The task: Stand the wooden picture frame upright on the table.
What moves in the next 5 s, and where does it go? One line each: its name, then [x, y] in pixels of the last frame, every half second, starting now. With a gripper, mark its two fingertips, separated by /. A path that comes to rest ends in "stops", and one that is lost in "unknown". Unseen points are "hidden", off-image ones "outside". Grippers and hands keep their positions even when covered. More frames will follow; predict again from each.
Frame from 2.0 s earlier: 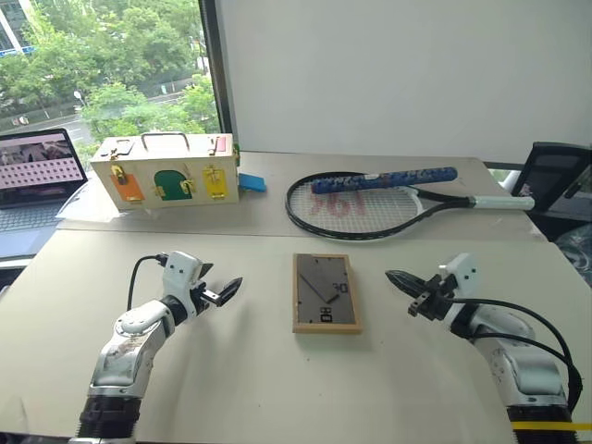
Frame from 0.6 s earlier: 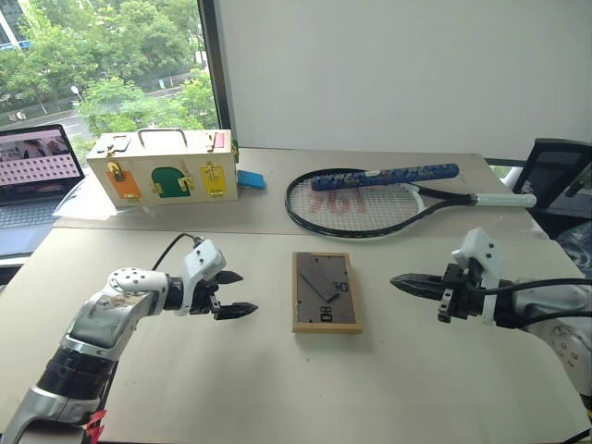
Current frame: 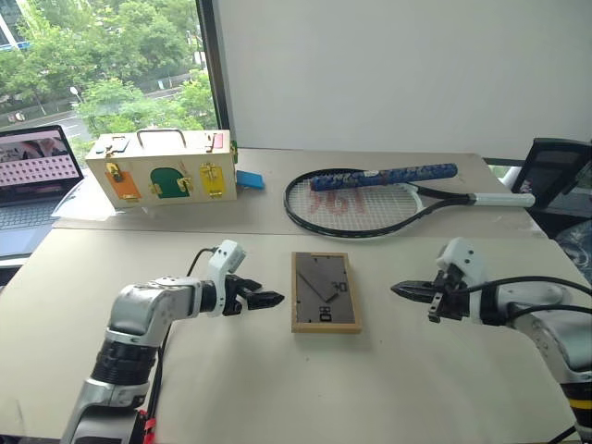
wooden picture frame: [326, 292] [326, 292] [331, 292] [318, 303] [302, 309] [302, 313] [302, 315] [305, 315] [310, 313] [309, 313] [295, 300]
left gripper: [262, 286]/[285, 297] [268, 281]/[289, 299] [291, 295]/[292, 298] [283, 312]/[285, 314] [264, 329]/[265, 333] [249, 330]/[251, 332] [227, 323]/[230, 324] [259, 338]/[262, 336] [291, 331]/[298, 327] [294, 334]/[300, 330] [279, 322]/[285, 318]
right gripper: [392, 287]/[390, 289] [382, 300]/[380, 302] [365, 292]/[364, 294] [351, 303]/[350, 306] [337, 325]/[335, 327] [360, 317]/[359, 319] [388, 307]/[386, 309] [369, 325]/[367, 327] [349, 315]/[348, 318] [341, 314]/[340, 318] [357, 283]/[356, 286]

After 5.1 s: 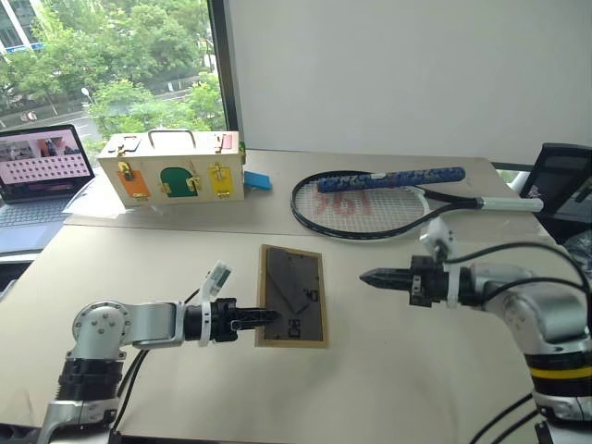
wooden picture frame: [291, 296] [310, 299] [307, 294] [303, 288] [304, 288] [306, 293] [308, 296] [310, 289] [311, 263] [303, 239] [297, 252]
left gripper: [276, 318]/[281, 314] [292, 321]/[298, 318] [290, 313]/[295, 310] [286, 304]/[291, 301] [286, 301]/[291, 299] [287, 304]/[293, 302] [288, 307]/[294, 305] [276, 300]/[283, 302] [241, 275]/[254, 283] [211, 256]/[233, 275] [214, 250]/[242, 270]
right gripper: [362, 276]/[360, 277] [318, 276]/[314, 288] [339, 271]/[330, 289] [363, 268]/[354, 288] [372, 256]/[366, 283] [350, 258]/[349, 290] [339, 256]/[340, 282] [340, 253]/[340, 275] [342, 247]/[338, 264] [330, 260]/[325, 274] [317, 286]/[312, 295]

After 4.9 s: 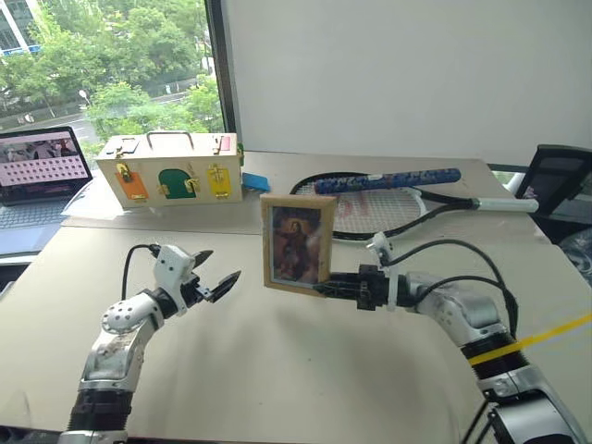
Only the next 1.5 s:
wooden picture frame: [297, 245] [295, 280] [293, 284] [299, 285]
right gripper: [317, 279]/[313, 288] [314, 313]/[310, 323] [313, 317]/[307, 328] [327, 315]/[320, 334]

